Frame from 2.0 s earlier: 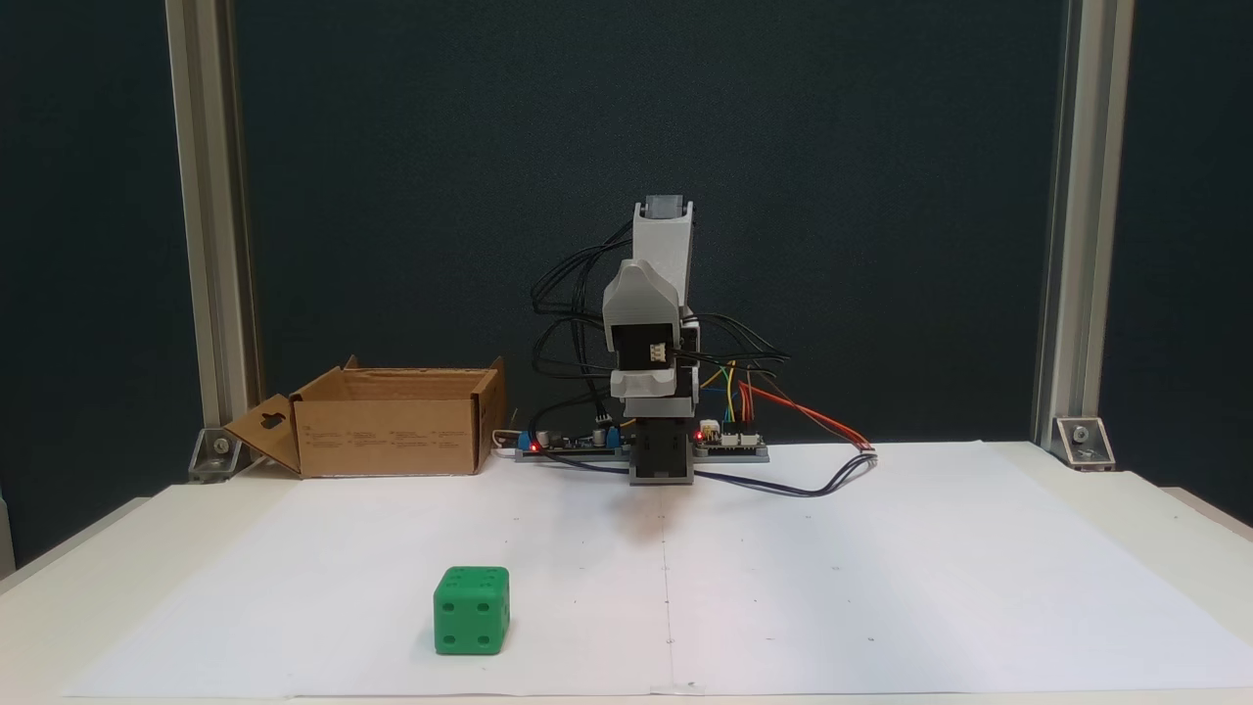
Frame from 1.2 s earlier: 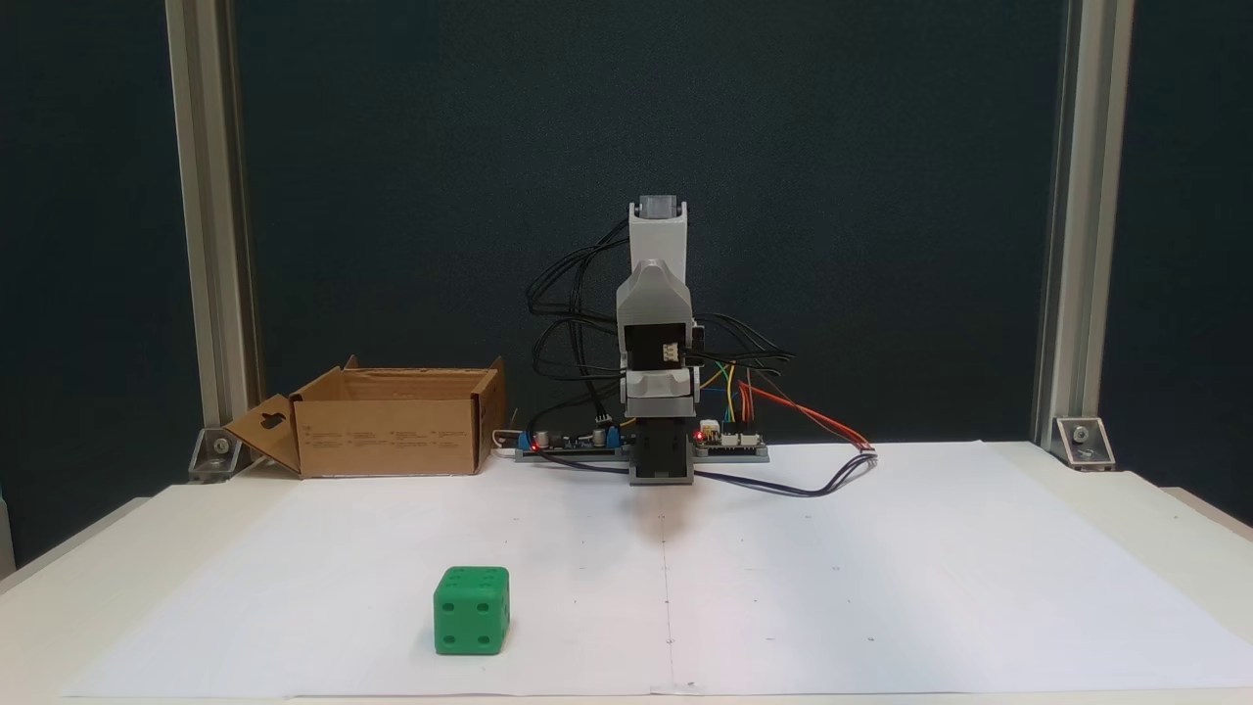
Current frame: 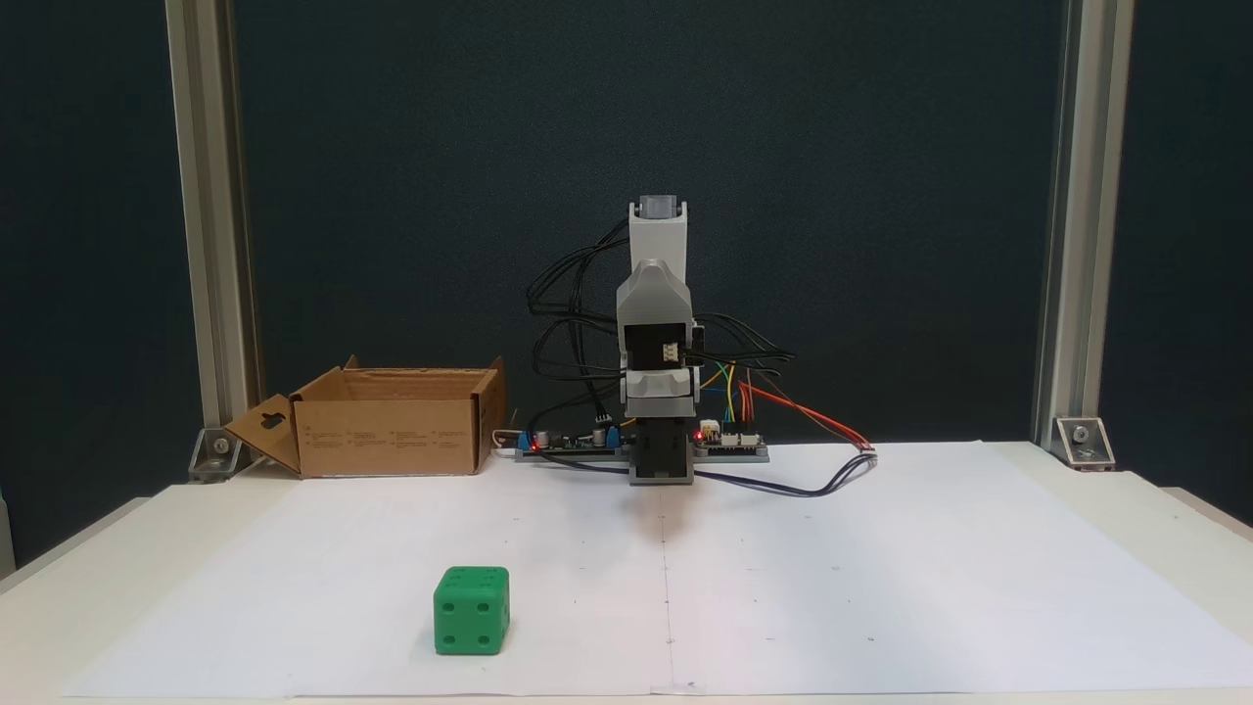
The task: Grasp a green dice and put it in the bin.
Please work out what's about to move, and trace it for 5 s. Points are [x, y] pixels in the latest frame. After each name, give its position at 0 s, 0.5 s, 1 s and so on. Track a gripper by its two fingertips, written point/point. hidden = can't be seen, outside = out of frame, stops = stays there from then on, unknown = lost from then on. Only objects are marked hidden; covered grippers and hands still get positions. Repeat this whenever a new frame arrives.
gripper: [660, 283]/[667, 369] [643, 334]/[650, 418] [601, 444]/[619, 492] [590, 423]/[617, 440] [513, 372]/[561, 378] [437, 351]/[501, 360] [424, 432]/[479, 423] [424, 457]/[465, 444] [454, 521]/[486, 493] [457, 569]/[487, 531] [453, 617]/[485, 568]

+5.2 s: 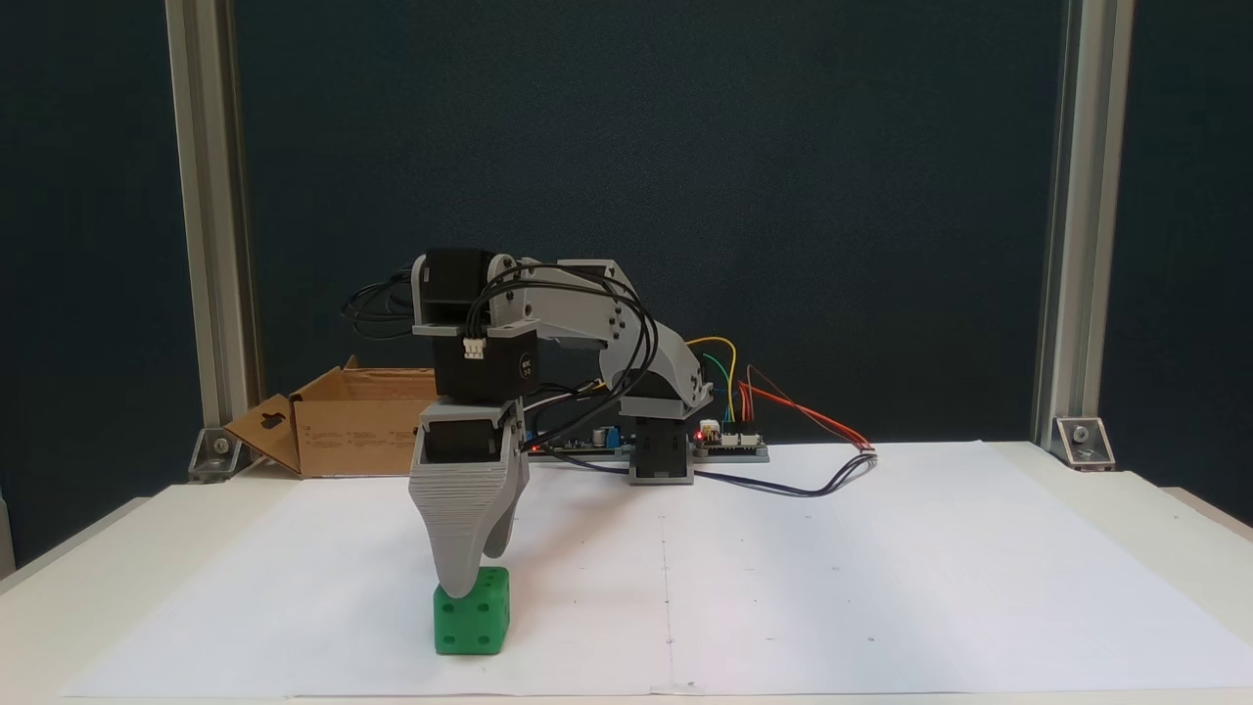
green dice: [472, 611] [472, 611] [472, 611] [472, 611] [472, 611] [472, 611] [472, 611] [472, 610] [472, 608] [499, 534] [485, 425]
gripper: [451, 617]/[483, 568] [432, 603]/[476, 562] [438, 630]/[481, 582] [442, 657]/[484, 602] [447, 663]/[482, 606] [445, 666]/[480, 609] [435, 680]/[472, 623] [432, 687]/[466, 635] [442, 668]/[460, 643] [442, 601]/[460, 581] [482, 500]/[500, 489]

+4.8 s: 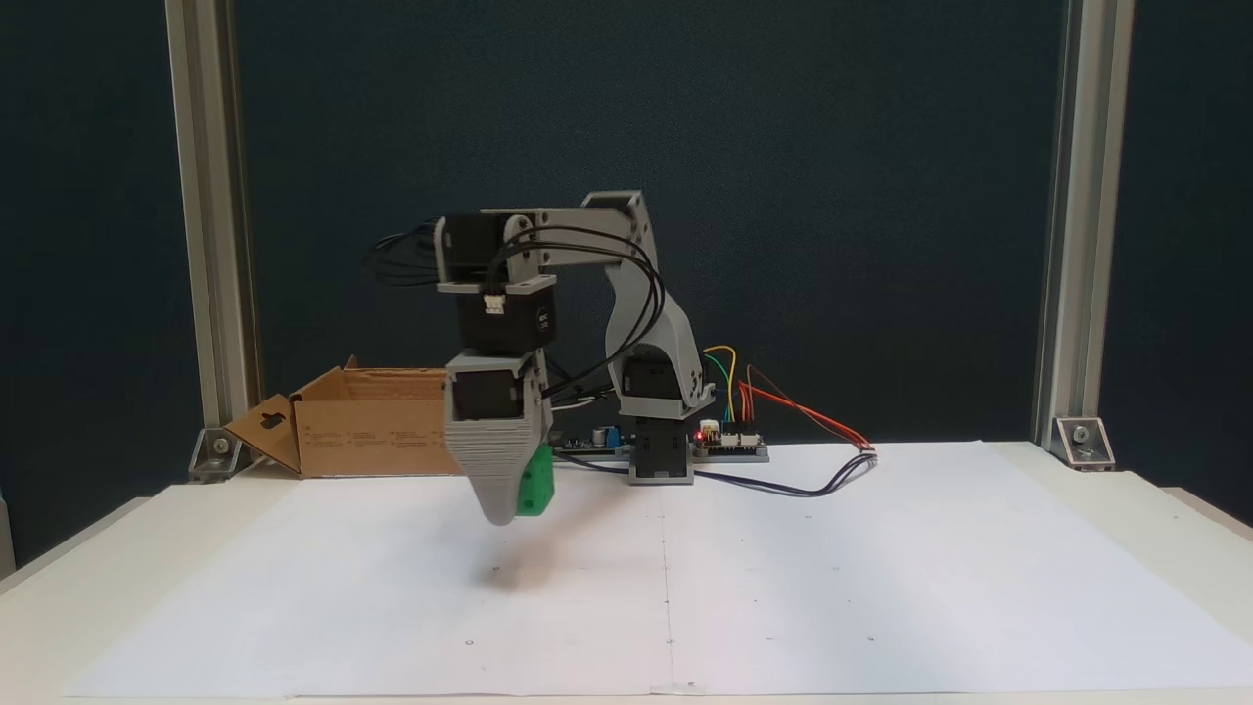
green dice: [519, 480] [435, 343] [397, 335] [401, 394] hidden hidden hidden hidden hidden hidden hidden
gripper: [503, 539]/[517, 518] [384, 359]/[413, 369] [360, 334]/[390, 345] [364, 401]/[394, 407] [334, 371]/[385, 387] [277, 288]/[333, 327] [556, 240]/[564, 305] [686, 284]/[684, 348] [675, 317]/[679, 385] [674, 348]/[680, 425] [665, 304]/[673, 391]

